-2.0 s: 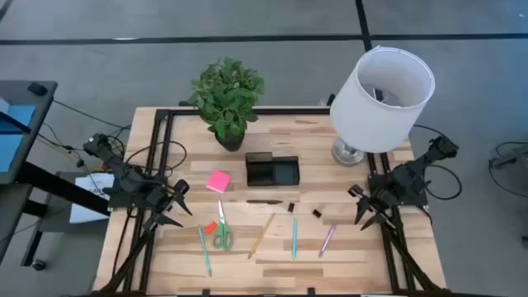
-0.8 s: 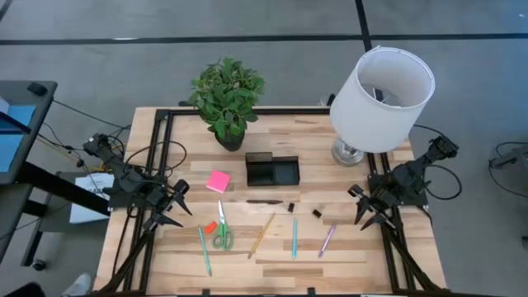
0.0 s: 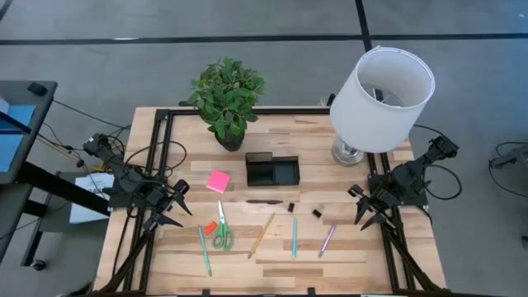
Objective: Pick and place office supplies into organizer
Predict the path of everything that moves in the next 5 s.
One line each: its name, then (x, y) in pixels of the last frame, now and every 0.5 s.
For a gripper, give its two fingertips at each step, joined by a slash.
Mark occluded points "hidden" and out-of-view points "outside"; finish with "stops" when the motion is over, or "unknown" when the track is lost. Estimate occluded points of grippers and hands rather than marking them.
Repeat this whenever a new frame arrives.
robot's left gripper: (192, 217)/(184, 227) (192, 217)/(184, 227) (192, 216)/(184, 227) (204, 193)/(202, 205) (216, 193)/(214, 204) (217, 192)/(215, 203) (209, 165)/(214, 171) (209, 167)/(214, 172) (213, 166)/(217, 172) (216, 170)/(220, 175) (219, 173)/(222, 177)

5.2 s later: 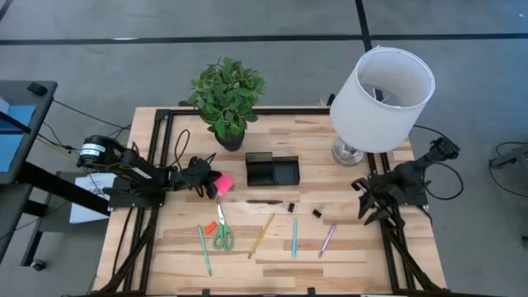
pink sticky note pad: (222, 183) (226, 184) (232, 186) (239, 190) (243, 194) (262, 184) (282, 171) stops
robot's left gripper: (221, 175)/(221, 176) (227, 173)/(227, 173) (231, 176)/(231, 176) (239, 178)/(239, 178) (242, 189)/(242, 189) (263, 175)/(263, 175) (285, 162)/(285, 162) (283, 160)/(284, 160) (286, 157)/(289, 163) (285, 182)/(285, 188) (246, 205)/(245, 210)
robot's right gripper: (363, 224)/(359, 218) (336, 192)/(333, 187) (330, 185)/(329, 180) (327, 187)/(326, 182) (327, 187)/(326, 182) (327, 174)/(327, 170) (327, 174)/(327, 170) (327, 174)/(327, 170) (327, 177)/(326, 173) (328, 191)/(326, 187) (315, 208)/(313, 203)

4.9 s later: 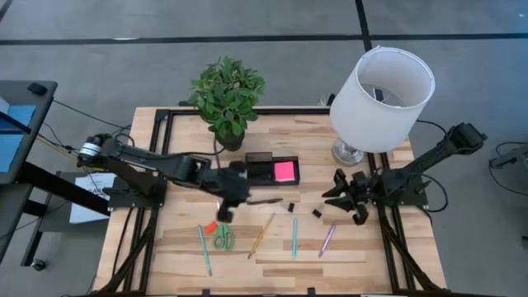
small black binder clip: (290, 207) (290, 207) (290, 207) (290, 207) (290, 207) (290, 207) (283, 204) (275, 200) (268, 193) (262, 174) (259, 175)
robot's left gripper: (250, 199)/(249, 204) (227, 188)/(227, 193) (200, 168)/(201, 173) (190, 158)/(191, 163) (194, 162)/(195, 166) (201, 168)/(202, 172) (204, 170)/(204, 174) stops
robot's right gripper: (322, 204)/(320, 198) (294, 209)/(295, 203) (285, 215)/(285, 210) (280, 207)/(281, 202) (289, 215)/(290, 204) (291, 213)/(293, 201) (289, 211)/(292, 200) (287, 210)/(289, 203) (263, 189)/(265, 182) (264, 175)/(266, 169) (257, 185)/(260, 173)

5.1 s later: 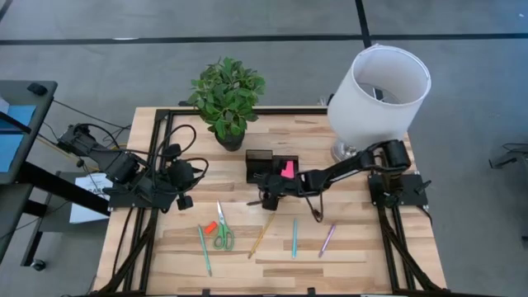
robot's right gripper: (257, 188)/(260, 176) (283, 209)/(284, 201) (314, 225)/(312, 217) (320, 228)/(314, 215) (320, 220)/(312, 208) (323, 218)/(313, 208) (322, 218)/(312, 209) (320, 219)/(314, 213) (302, 211)/(296, 206) (260, 181)/(259, 172) (258, 176)/(257, 166)

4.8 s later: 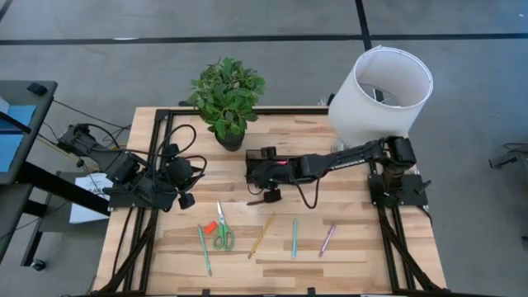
robot's left gripper: (204, 170)/(205, 174) (204, 170)/(205, 174) (208, 184)/(209, 188) (206, 213)/(207, 217) (206, 213)/(209, 218) (211, 215)/(215, 219) (210, 225)/(214, 230) (209, 224)/(213, 229) (206, 219)/(212, 227) stops
robot's right gripper: (256, 177)/(255, 169) (259, 172)/(259, 164) (268, 188)/(268, 181) (269, 201)/(269, 194) (269, 202)/(269, 195) (270, 197)/(270, 190) (265, 195)/(265, 188) (264, 195)/(265, 188) stops

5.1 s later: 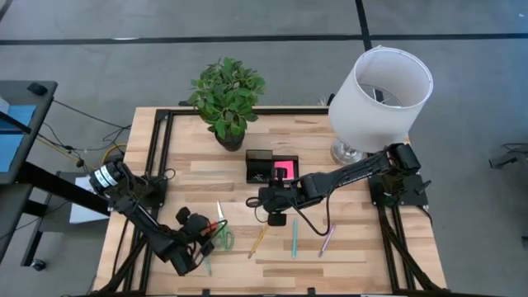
orange eraser: (210, 228) (211, 228) (211, 228) (213, 223) (215, 204) (251, 175) (258, 174) (259, 176) hidden hidden (258, 178)
robot's left gripper: (208, 218)/(214, 227) (211, 219)/(217, 228) (211, 220)/(216, 229) (212, 218)/(214, 221) (218, 197)/(220, 200) (259, 170)/(260, 173) (261, 173)/(262, 176) (261, 169)/(264, 175) (270, 181)/(271, 189) (235, 179)/(238, 188) (208, 209)/(211, 217)
robot's right gripper: (264, 199)/(265, 192) (264, 199)/(264, 192) (264, 201)/(264, 194) (266, 209)/(266, 202) (280, 232)/(281, 224) (281, 234)/(282, 227) (282, 234)/(283, 226) (282, 234)/(283, 226) (283, 233)/(284, 226) (290, 224)/(291, 216) (284, 208)/(288, 202)

